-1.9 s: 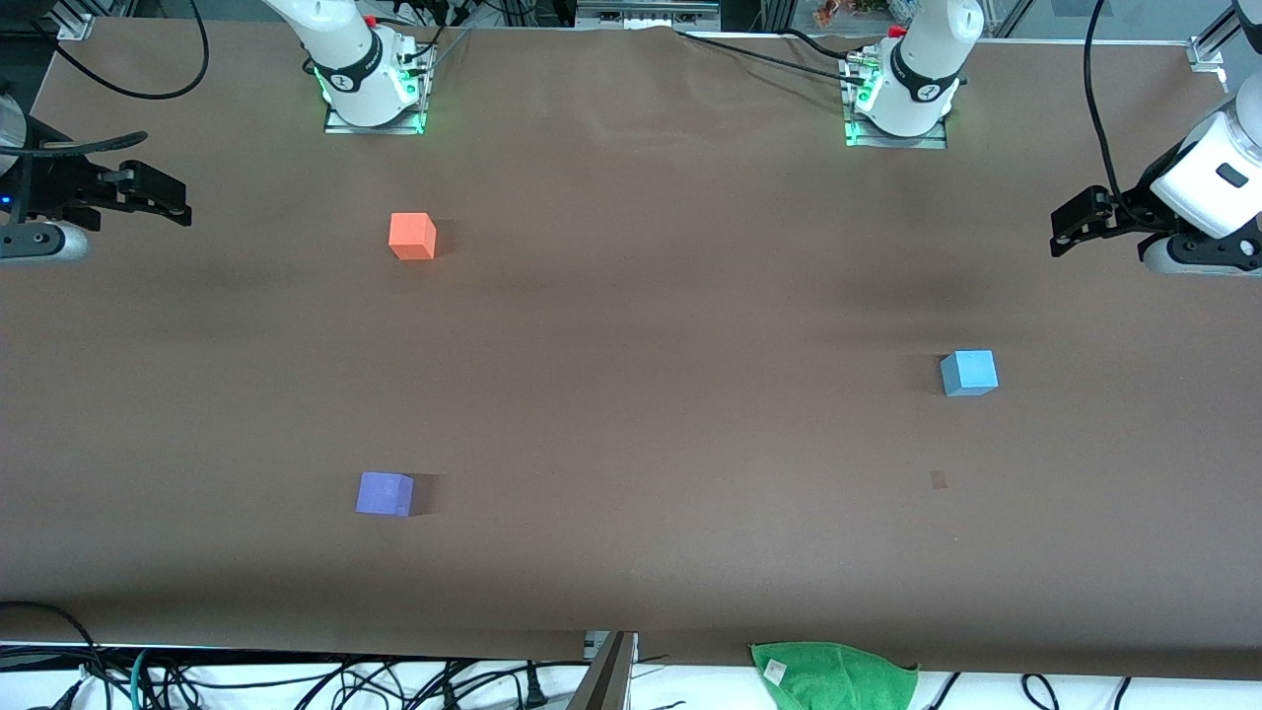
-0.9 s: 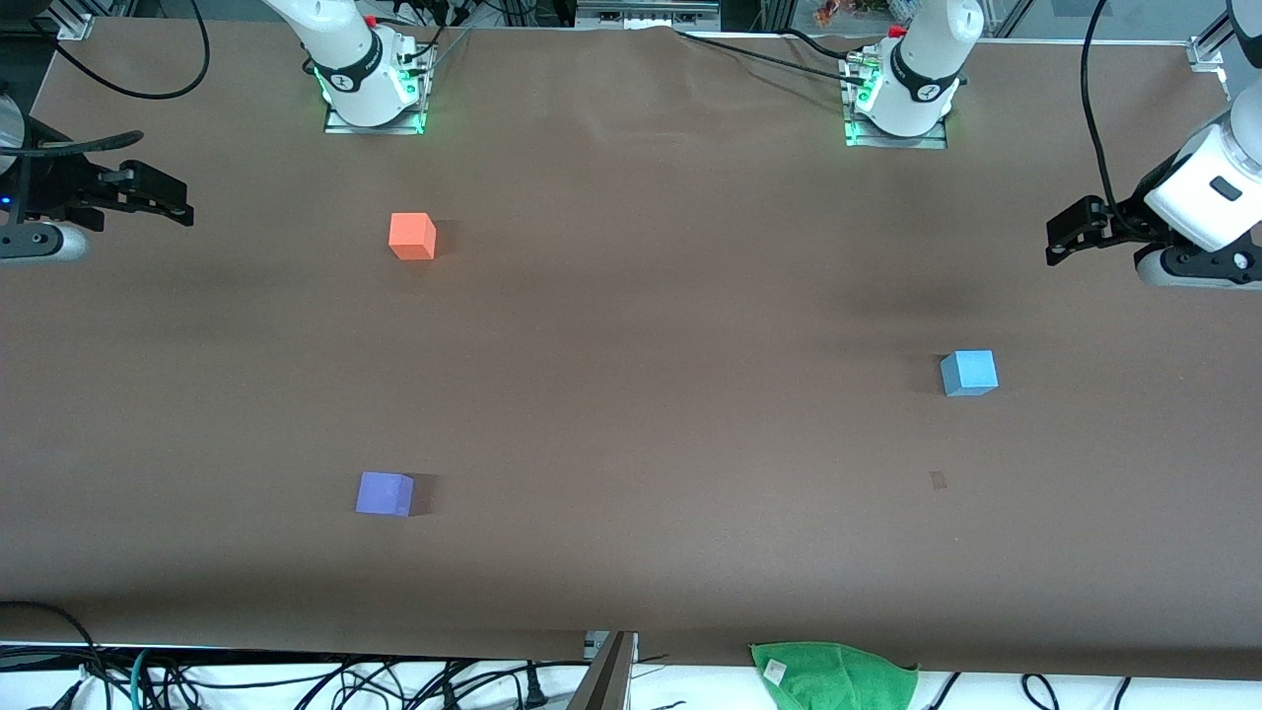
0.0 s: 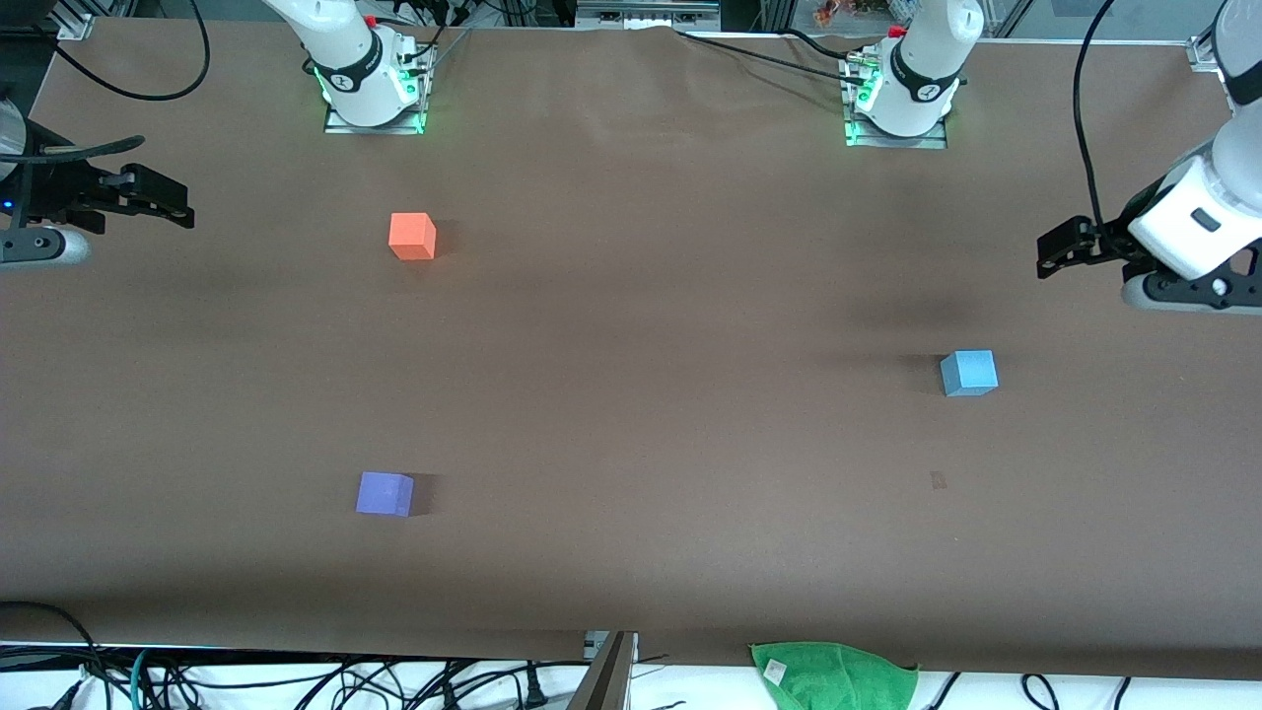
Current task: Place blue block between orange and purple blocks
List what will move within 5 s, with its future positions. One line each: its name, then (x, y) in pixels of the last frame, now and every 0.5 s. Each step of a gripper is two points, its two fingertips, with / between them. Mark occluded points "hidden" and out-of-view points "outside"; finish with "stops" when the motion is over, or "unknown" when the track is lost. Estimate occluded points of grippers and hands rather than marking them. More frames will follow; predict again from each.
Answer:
light blue block: (968, 373) (968, 373) (968, 373) (968, 373) (968, 373) (968, 373) hidden hidden hidden (661, 369) (661, 369)
robot's left gripper: (1042, 271)/(1120, 275) (1038, 274)/(1113, 278) (1007, 302)/(1072, 304) (956, 360)/(1012, 362) (951, 372)/(1004, 372) (944, 369)/(993, 370) (950, 368)/(982, 368) (887, 344)/(922, 353) (705, 343)/(738, 348) (646, 355)/(678, 358) (639, 351)/(693, 356)

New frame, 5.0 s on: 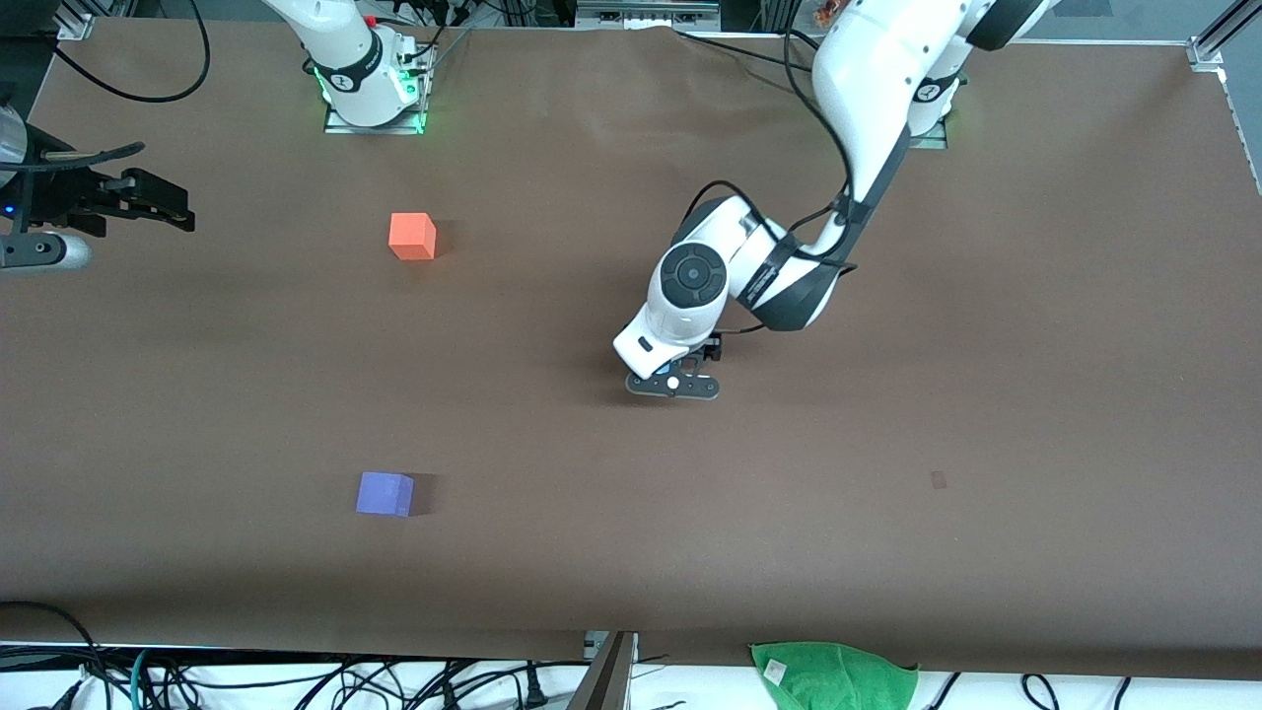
light blue block: (661, 369) (661, 369) (661, 369) (661, 369) (661, 369) (661, 369) (661, 369) (661, 369) (660, 370) hidden (481, 369)
robot's left gripper: (640, 350)/(694, 354) (796, 332)/(863, 325) (982, 309)/(1056, 315) (1031, 272)/(1108, 282) (1011, 245)/(1088, 257) stops
robot's right gripper: (108, 228)/(188, 224) (132, 251)/(209, 245) (287, 279)/(361, 274) (503, 314)/(566, 321) (586, 339)/(639, 356) (622, 356)/(671, 373) (633, 363)/(682, 378) (633, 365)/(682, 378) (642, 372)/(672, 380) (623, 375)/(652, 382) (508, 362)/(542, 365)

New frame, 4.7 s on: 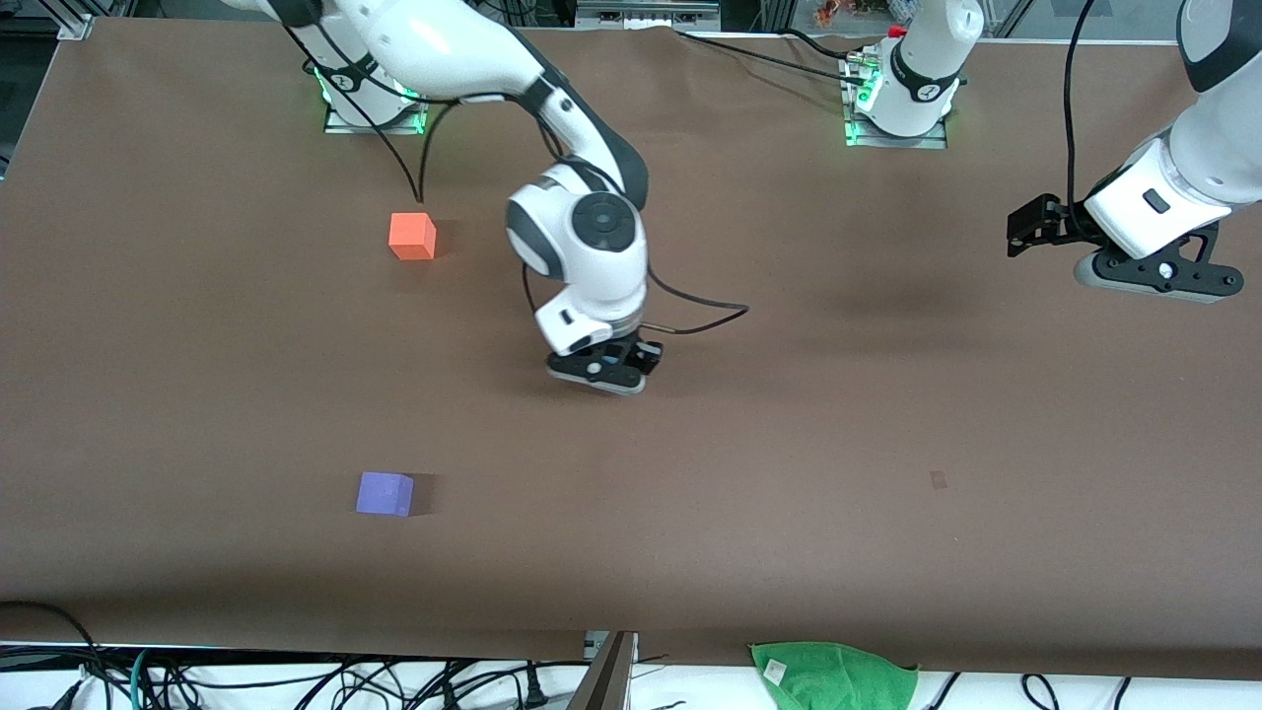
light blue block: hidden (481, 369) (392, 366) stops
robot's right gripper: (597, 371)/(627, 378) (465, 367)/(500, 368) (369, 370)/(401, 368) (369, 367)/(398, 367) (371, 369)/(399, 370) (374, 366)/(402, 366) (378, 366)/(407, 367) (366, 365)/(417, 363) (298, 340)/(359, 332) (212, 293)/(287, 283) (180, 240)/(260, 228)

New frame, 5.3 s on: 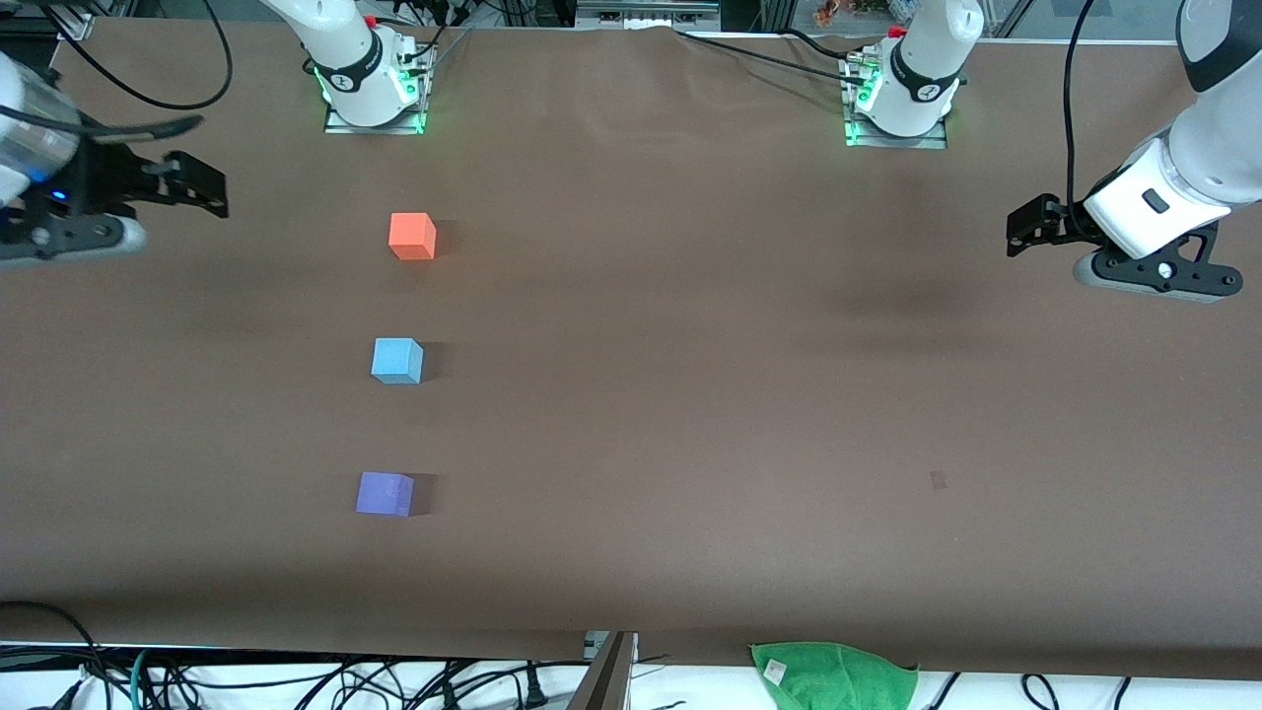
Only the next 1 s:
robot's right gripper: (137, 219)/(221, 210) (115, 198)/(200, 192) (118, 195)/(203, 190)

